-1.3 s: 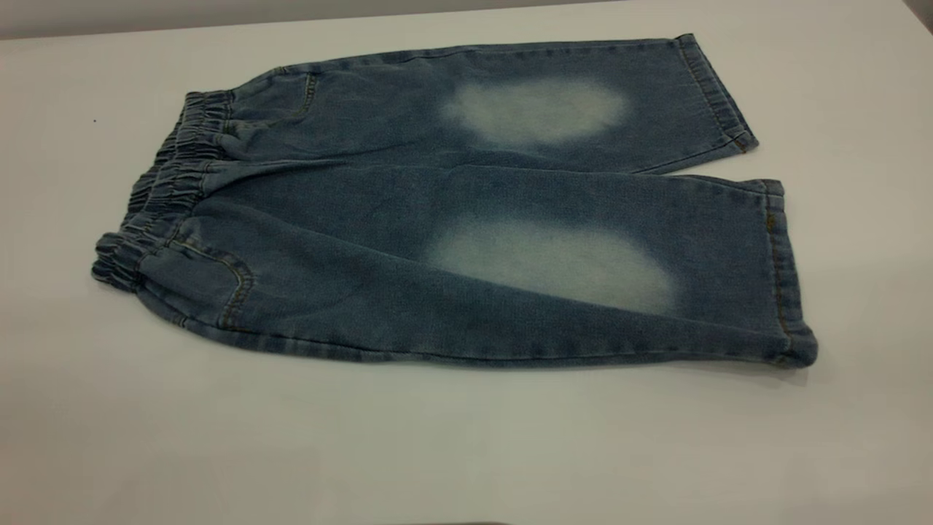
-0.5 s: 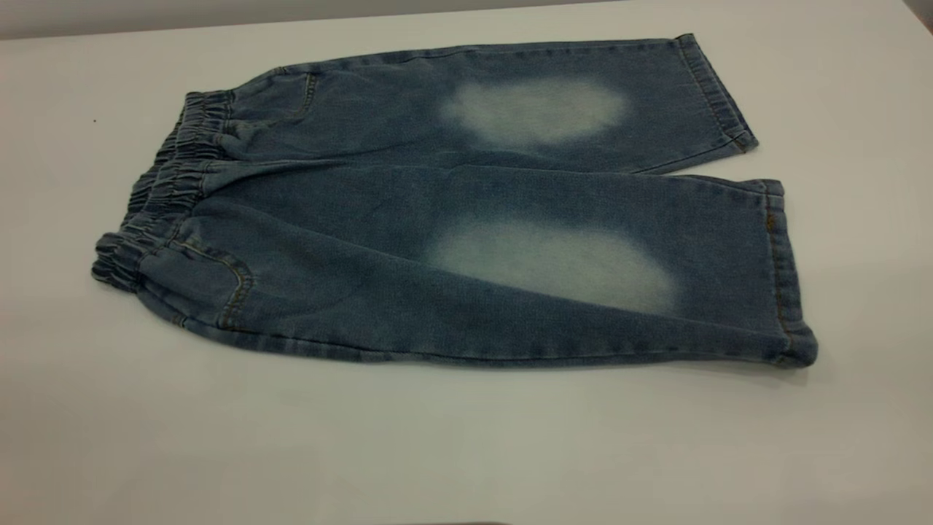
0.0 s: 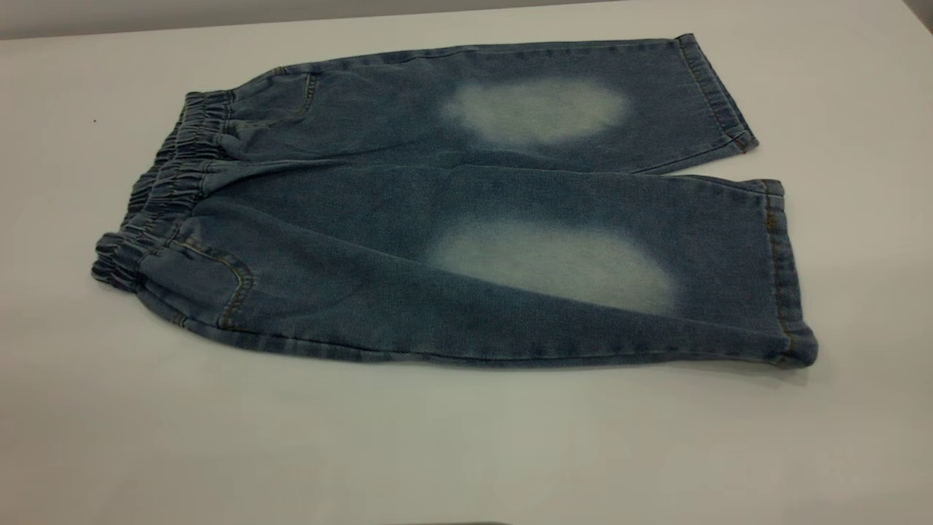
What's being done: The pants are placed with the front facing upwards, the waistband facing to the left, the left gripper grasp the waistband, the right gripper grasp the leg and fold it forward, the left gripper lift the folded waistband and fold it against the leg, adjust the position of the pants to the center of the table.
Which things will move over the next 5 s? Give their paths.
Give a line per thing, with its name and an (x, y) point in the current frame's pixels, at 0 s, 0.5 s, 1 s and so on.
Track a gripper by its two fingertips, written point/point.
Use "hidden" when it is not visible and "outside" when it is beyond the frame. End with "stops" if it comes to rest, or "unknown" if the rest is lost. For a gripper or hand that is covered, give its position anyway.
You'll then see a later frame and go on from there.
blue denim pants: (469, 206) (469, 206) (469, 206) (469, 206) (469, 206) (469, 206) (469, 206) (469, 206) (466, 207) (457, 208) (450, 214)
left gripper: outside outside outside outside (51, 191)/(0, 209) (73, 214)/(3, 233) (107, 258)/(20, 275) (119, 282)/(47, 294) (117, 277)/(88, 281) (91, 223)/(79, 225) (91, 169)/(79, 173)

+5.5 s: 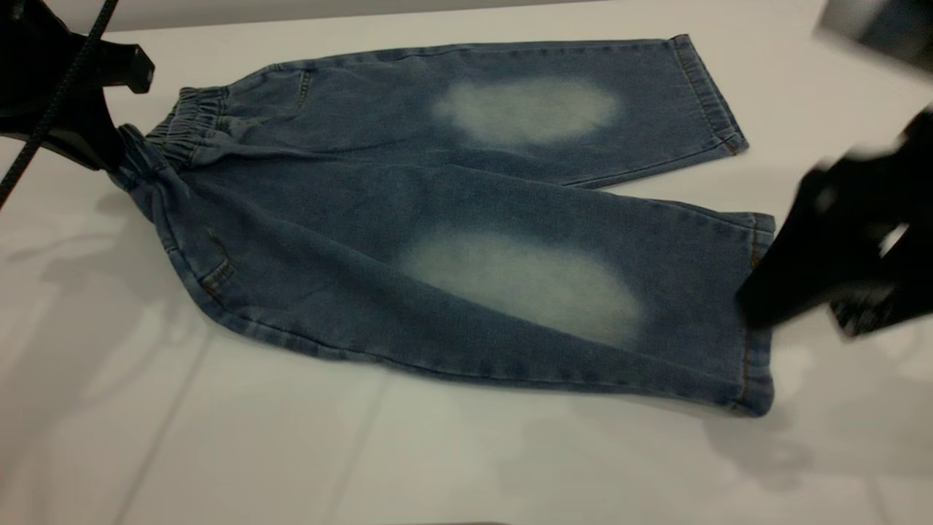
blue denim pants: (452, 214) (452, 214) (452, 214) (452, 214) (455, 205) (459, 195) (455, 200) stops
left gripper: (120, 165)/(106, 171) (120, 165)/(106, 171) (120, 165)/(106, 171) (120, 165)/(106, 171) (111, 117)/(98, 123) (101, 54)/(88, 62) (101, 42)/(88, 49) (102, 30)/(88, 37) stops
right gripper: (745, 318)/(845, 330) (710, 391)/(803, 389) (701, 422)/(777, 416) (716, 416)/(751, 415) (702, 265)/(717, 267) (674, 104)/(696, 107) (668, 216)/(730, 217) (662, 328)/(764, 327) (669, 387)/(767, 378) (677, 438)/(764, 423) (687, 419)/(724, 413)

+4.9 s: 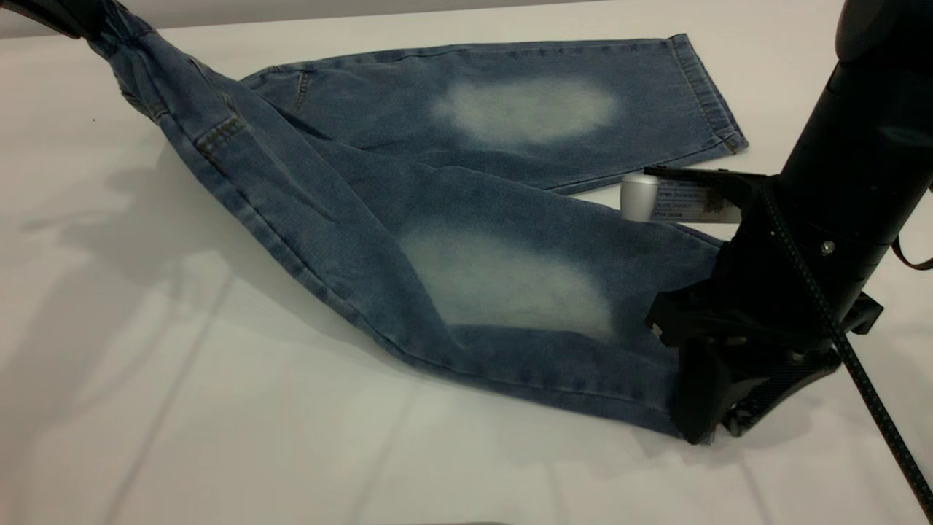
blue denim pants: (452, 207) (451, 194) (451, 176) (450, 133) (445, 101) (440, 90) (439, 84) (446, 86) (451, 88) stops
left gripper: (101, 31)/(86, 38) (101, 31)/(86, 38) (104, 25)/(90, 32) outside outside outside outside outside (230, 3)/(219, 13) outside (136, 60)/(83, 71)
right gripper: (692, 439)/(732, 432) (659, 316)/(681, 314) (647, 188)/(662, 189) outside outside outside outside outside (729, 10)/(752, 13) (531, 32)/(605, 20) (481, 60)/(556, 45)

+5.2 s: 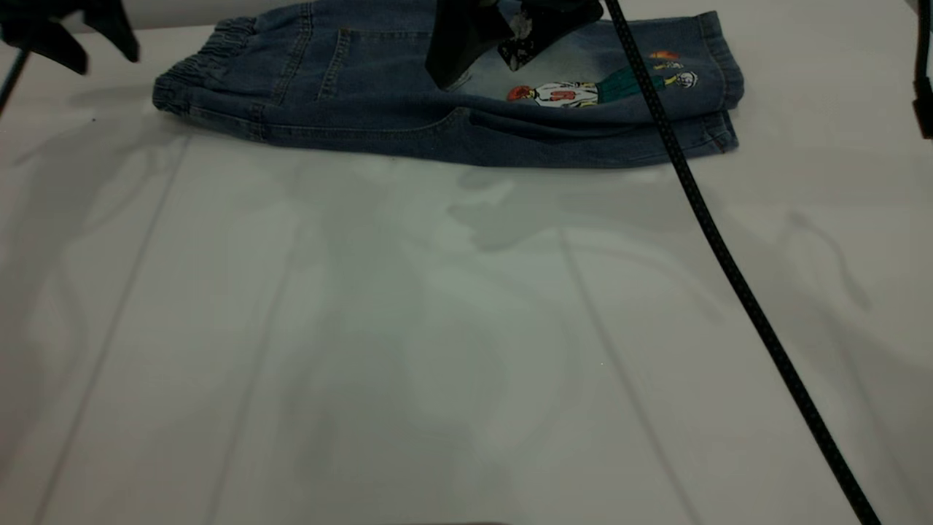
blue denim pants: (453, 88) (454, 87) (464, 87) (472, 86) (479, 86) (500, 93) (504, 103) (517, 111) (545, 115) (555, 125) (555, 125)
left gripper: (136, 60)/(83, 71) (200, 76)/(159, 90) (211, 78)/(187, 88) (213, 62)/(201, 68) (201, 13)/(188, 19) outside outside outside outside outside (567, 52)/(506, 23)
right gripper: (439, 83)/(513, 66) (442, 89)/(515, 71) outside (445, 41)/(481, 31) (425, 94)/(444, 90) (420, 147)/(440, 149) outside outside outside outside outside

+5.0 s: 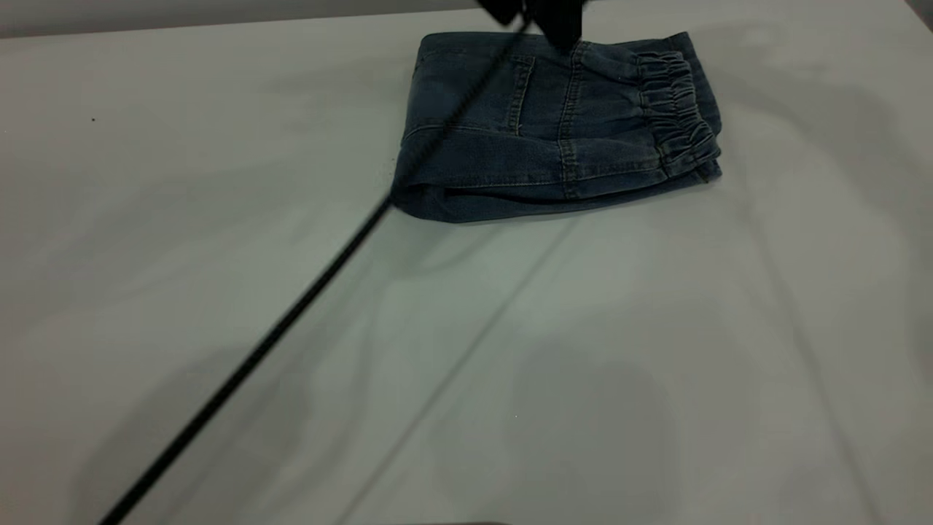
blue denim pants: (555, 125) (542, 147) (524, 173) (513, 188) stops
left gripper: (567, 52)/(506, 23) (545, 140)/(492, 111) (517, 185)/(466, 156) outside outside outside outside outside outside outside outside

